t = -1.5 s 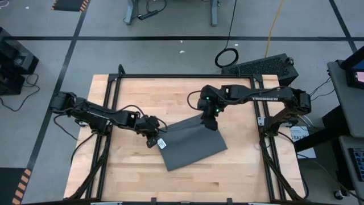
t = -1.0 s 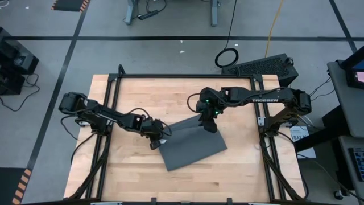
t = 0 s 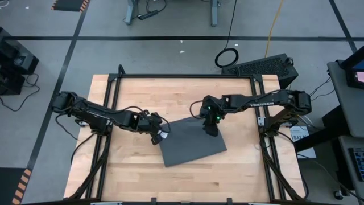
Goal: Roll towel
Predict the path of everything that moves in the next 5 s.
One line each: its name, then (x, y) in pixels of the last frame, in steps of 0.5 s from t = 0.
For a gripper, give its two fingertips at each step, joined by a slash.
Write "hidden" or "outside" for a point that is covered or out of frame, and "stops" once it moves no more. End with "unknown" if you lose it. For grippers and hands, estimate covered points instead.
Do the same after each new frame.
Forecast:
grey towel with white label: (189, 140) (188, 139) (187, 138) (188, 137) (188, 136) (188, 136) (188, 136) (188, 135) (188, 134) (186, 132) (181, 128)
robot's left gripper: (161, 127)/(161, 127) (158, 128)/(158, 128) (155, 123)/(158, 126) (155, 124)/(158, 127) (168, 125)/(170, 129) (166, 127)/(168, 130) (168, 129)/(169, 131) (163, 142)/(163, 143) (165, 139)/(166, 139) (160, 124)/(160, 124) (164, 114)/(165, 115)
robot's right gripper: (203, 129)/(203, 125) (208, 134)/(209, 132) (201, 128)/(202, 126) (205, 116)/(205, 116) (204, 108)/(204, 108) (206, 125)/(206, 124) (210, 129)/(210, 129) (213, 137)/(213, 137) (216, 137)/(216, 137) (210, 152)/(210, 152) (208, 134)/(208, 134)

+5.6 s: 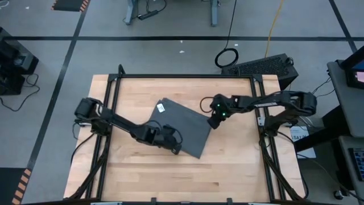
grey towel with white label: (181, 128) (181, 124) (185, 118) (185, 118) (185, 118) (185, 118) (185, 119) (185, 120) (185, 120) (184, 120) (185, 125)
robot's left gripper: (177, 142)/(177, 142) (175, 134)/(175, 134) (170, 120)/(171, 121) (171, 135)/(171, 135) (169, 149)/(168, 156) (167, 143)/(166, 153) (167, 143)/(166, 154) (169, 145)/(168, 156) (169, 143)/(169, 152) (168, 144)/(167, 152) (168, 149)/(168, 149)
robot's right gripper: (210, 121)/(210, 121) (212, 131)/(212, 131) (211, 148)/(211, 148) (213, 144)/(213, 144) (211, 145)/(208, 140) (209, 143)/(203, 136) (208, 144)/(204, 138) (205, 142)/(205, 142) stops

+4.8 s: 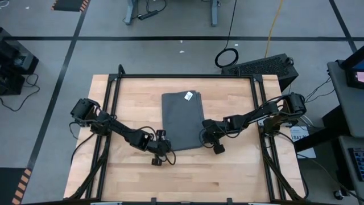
grey towel with white label: (183, 121) (188, 131) (191, 137) (193, 144) (192, 156) (191, 156) (191, 158) (192, 160) (193, 161) stops
robot's left gripper: (168, 147)/(168, 150) (167, 156)/(167, 156) (164, 167)/(164, 167) (166, 164)/(166, 164) (166, 171)/(166, 171) (166, 171)/(166, 171) (164, 177)/(164, 178) (164, 178)/(164, 178) (167, 177)/(167, 178) (171, 175)/(171, 175) (171, 172)/(172, 175)
robot's right gripper: (204, 142)/(204, 142) (204, 155)/(204, 154) (207, 168)/(207, 167) (209, 172)/(209, 172) (211, 180)/(211, 180) (211, 177)/(211, 177) (213, 187)/(213, 186) (213, 186)/(213, 186) (215, 184)/(215, 183) (215, 180)/(214, 178) (218, 173)/(219, 168)

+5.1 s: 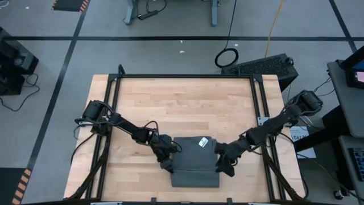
robot's left gripper: (171, 170)/(172, 173) (170, 169)/(167, 175) (172, 175)/(166, 187) (181, 171)/(176, 185) (182, 176)/(177, 190) (178, 172)/(176, 186) (176, 173)/(175, 186) (175, 171)/(174, 183) (172, 166)/(172, 179) (174, 180)/(170, 193) (177, 174)/(174, 186)
robot's right gripper: (217, 172)/(217, 167) (211, 182)/(210, 174) (212, 182)/(209, 170) (216, 186)/(212, 174) (213, 185)/(211, 173) (213, 187)/(210, 173) (213, 186)/(210, 171) (212, 181)/(210, 171) (214, 183)/(210, 169) (219, 189)/(214, 175) (215, 184)/(213, 172)

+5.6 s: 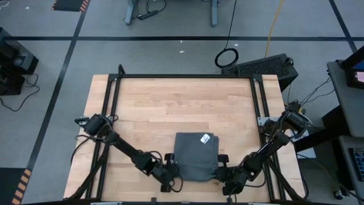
grey towel with white label: (196, 157) (197, 164) (198, 170) (198, 170) (199, 169) (200, 168) (200, 167) stops
robot's left gripper: (178, 174)/(178, 176) (177, 186)/(177, 187) (174, 188)/(174, 189) (177, 176)/(177, 176) (177, 175)/(177, 175) (176, 176)/(176, 176) (176, 174)/(176, 174) (178, 172)/(178, 172) (178, 171)/(178, 171) (178, 171)/(179, 171) (181, 169)/(183, 169)
robot's right gripper: (213, 177)/(213, 176) (219, 186)/(219, 186) (220, 193)/(220, 193) (219, 184)/(219, 184) (218, 186)/(218, 185) (219, 191)/(219, 191) (218, 189)/(218, 187) (212, 189)/(211, 183) (210, 194)/(212, 180) (210, 191)/(213, 181) (212, 186)/(212, 186)

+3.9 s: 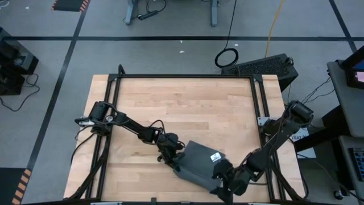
grey towel with white label: (201, 166) (201, 166) (202, 166) (202, 165) (202, 164) (202, 164) (202, 162) (196, 162) (188, 166) (191, 169) (194, 167)
robot's left gripper: (178, 171)/(178, 171) (178, 171)/(178, 171) (180, 170)/(181, 170) (183, 158)/(184, 161) (177, 166)/(173, 177) (182, 166)/(177, 181) (182, 170)/(178, 179) (170, 173)/(170, 173) (167, 180)/(167, 181) (168, 178)/(168, 179) (171, 175)/(171, 175)
robot's right gripper: (210, 191)/(212, 178) (210, 192)/(213, 180) (212, 186)/(212, 186) (213, 186)/(213, 186) (214, 184)/(214, 184) (214, 184)/(214, 184) (213, 183)/(213, 183) (207, 184)/(207, 184) (205, 185)/(205, 185) (208, 189)/(208, 189) (214, 191)/(214, 184)

